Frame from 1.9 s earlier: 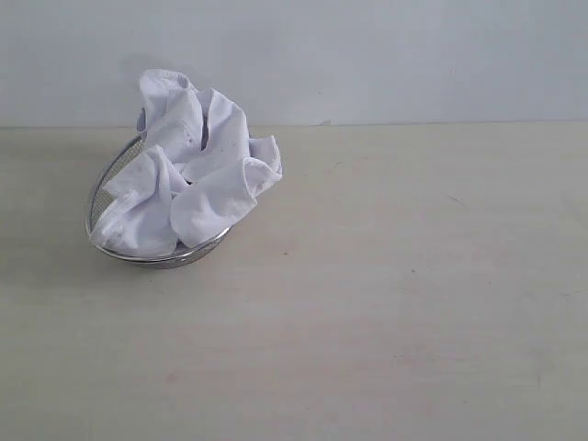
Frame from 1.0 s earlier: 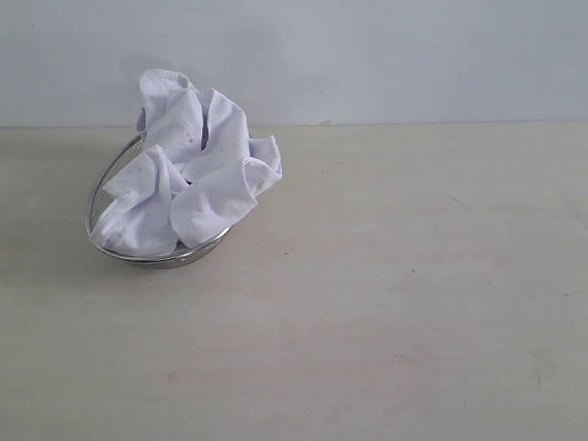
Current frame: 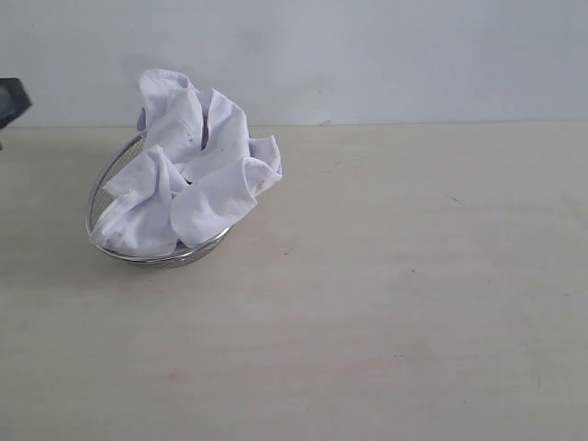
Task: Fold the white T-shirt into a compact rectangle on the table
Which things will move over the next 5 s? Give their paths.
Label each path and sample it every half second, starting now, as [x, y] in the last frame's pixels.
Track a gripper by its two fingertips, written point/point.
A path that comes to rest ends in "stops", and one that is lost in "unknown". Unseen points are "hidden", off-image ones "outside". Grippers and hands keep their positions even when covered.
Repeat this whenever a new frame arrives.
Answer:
white T-shirt: [187, 172] [187, 172] [187, 172] [187, 172] [187, 172] [187, 172] [187, 172] [187, 172] [184, 172] [171, 156] [154, 130]
wire mesh basket: [163, 197] [163, 197] [163, 197] [163, 197] [163, 197] [163, 197] [163, 197] [163, 197] [166, 197] [162, 194] [153, 189]
robot's left gripper: [12, 90]/[16, 90] [130, 90]/[133, 90] [139, 70]/[143, 70] [144, 83]/[147, 83] [150, 114]/[153, 114] [177, 112]/[180, 112] [165, 103]/[171, 102] [170, 148]/[203, 139] [211, 203]/[222, 201] [162, 186]/[165, 185] [159, 109]/[162, 107]
robot's right gripper: outside outside outside outside outside outside [585, 187]/[585, 187] [571, 212]/[571, 212] [570, 211]/[570, 211] [570, 211]/[570, 211] [570, 205]/[570, 205]

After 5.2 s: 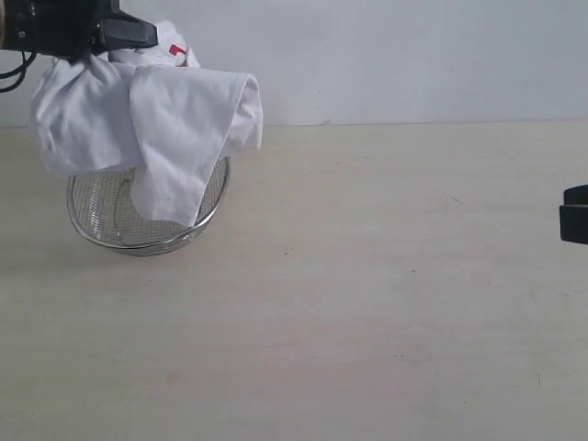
white T-shirt: [147, 119] [202, 175] [257, 230] [312, 285] [312, 285] [312, 285] [312, 285] [312, 285] [312, 284] [312, 278] [312, 274]
wire mesh basket: [149, 187] [154, 187] [159, 186] [164, 185] [164, 185] [164, 185] [164, 185] [164, 185] [164, 184] [150, 181] [136, 179]
robot's left gripper: [151, 35]/[153, 34] outside [324, 64]/[343, 59] [280, 38]/[290, 32] [208, 83]/[211, 82] [155, 138]/[158, 139] [97, 207]/[101, 208] [184, 165]/[187, 165] [175, 196]/[178, 196] [154, 197]/[157, 198] [144, 175]/[146, 175]
robot's right gripper: [570, 204]/[570, 204] [569, 201]/[569, 201] [568, 198]/[568, 198] [481, 209]/[481, 209] [380, 172]/[380, 172] [343, 153]/[343, 153] [350, 134]/[350, 134] [338, 184]/[338, 184] [304, 269]/[304, 269] [361, 226]/[361, 226] [348, 193]/[349, 193]

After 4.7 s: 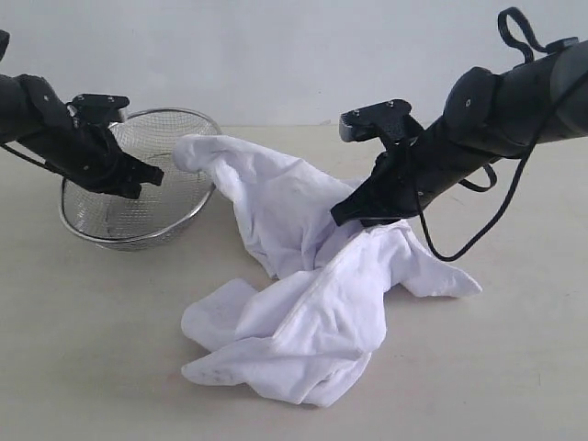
white T-shirt: [312, 274] [312, 274] [312, 274] [312, 273] [319, 262] [386, 195] [381, 201] [365, 206] [342, 219] [333, 228] [333, 227]
robot's left gripper: [136, 193]/[139, 193] [157, 130]/[160, 130] [150, 93]/[153, 93] [145, 92]/[148, 92] [140, 91]/[143, 91] [175, 136]/[178, 136] [257, 206]/[260, 207] [294, 290]/[297, 292] [349, 264]/[352, 267] [192, 158]/[196, 159] [184, 155]/[187, 157]
robot's right gripper: [363, 220]/[363, 220] [322, 158]/[334, 153] [295, 167]/[340, 158] [295, 232]/[326, 217] [337, 197]/[338, 197] [405, 85]/[406, 84] [390, 96]/[391, 96] [357, 98]/[358, 98] [322, 95]/[344, 82] [407, 158]/[440, 138] [400, 217]/[430, 199]

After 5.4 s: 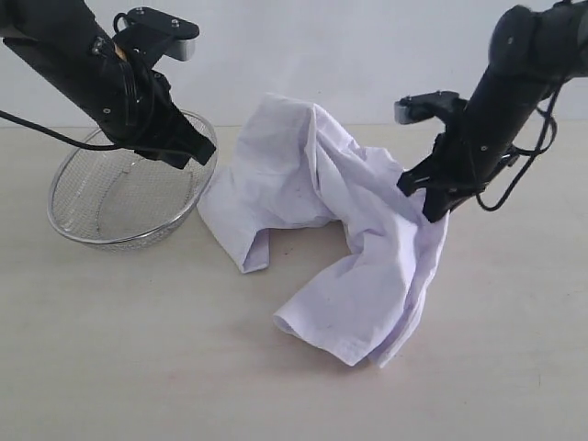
white T-shirt: [334, 226] [314, 241] [293, 268] [282, 277] stops
robot's left gripper: [182, 160]/[185, 161] [140, 137]/[143, 138] [98, 116]/[102, 117] [119, 124]/[122, 125] [217, 190]/[220, 191] [224, 208]/[227, 209] [222, 208]/[225, 210] [222, 208]/[225, 210] [218, 206]/[221, 208] [219, 201]/[222, 202] [219, 201]/[222, 202]
robot's right gripper: [427, 218]/[427, 218] [305, 162]/[305, 162] [168, 275]/[176, 266] [236, 238]/[265, 206] [352, 184]/[382, 159] [329, 181]/[346, 169] [330, 201]/[355, 184] [325, 219]/[328, 217] [344, 185]/[344, 185] [349, 209]/[351, 208] [300, 206]/[353, 207]

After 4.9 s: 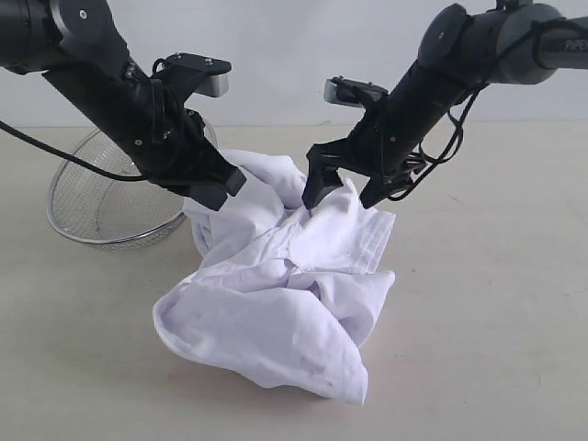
white T-shirt: [279, 276] [284, 272] [288, 269] [342, 241] [377, 227] [373, 232] [361, 236] [356, 230] stops
robot's left gripper: [219, 201]/[222, 202] [219, 201]/[222, 202] [219, 201]/[222, 202] [219, 201]/[222, 202] [221, 198]/[224, 199] [220, 201]/[223, 202] [220, 198]/[223, 200] [230, 191]/[233, 192] [288, 258]/[290, 260] [280, 231]/[284, 232] [316, 228]/[320, 229]
robot's right gripper: [306, 203]/[358, 204] [294, 222]/[344, 224] [323, 216]/[324, 216] [405, 138]/[405, 138] [433, 86]/[433, 86] [263, 83]/[263, 83] [223, 135]/[261, 123] [368, 145]/[387, 133] [458, 316]/[458, 316] [438, 238]/[439, 237] [407, 255]/[416, 255]

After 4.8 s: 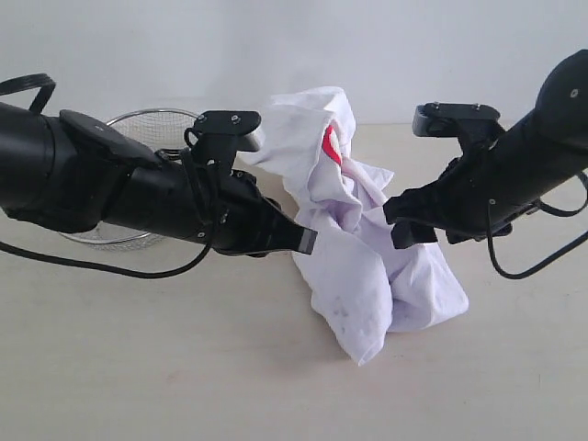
white T-shirt: [356, 230] [356, 230] [357, 230] [360, 230] [377, 235] [377, 235] [380, 238] [372, 252] [361, 268] [367, 271] [377, 271]
robot's left gripper: [296, 234]/[299, 235] [334, 231]/[338, 233] [347, 297]/[349, 299] [329, 320]/[332, 322] [304, 320]/[306, 322] [395, 328]/[398, 330] [397, 346]/[400, 348] [333, 382]/[335, 384] [223, 398]/[226, 400] [175, 334]/[177, 335] [258, 359]/[261, 361]
robot's right gripper: [395, 240]/[444, 236] [414, 259]/[414, 259] [418, 261]/[418, 261] [431, 273]/[431, 273] [469, 251]/[469, 251] [467, 253]/[467, 253] [468, 261]/[468, 261] [470, 262]/[470, 262] [485, 266]/[485, 266] [502, 239]/[502, 239] [499, 248]/[544, 239]

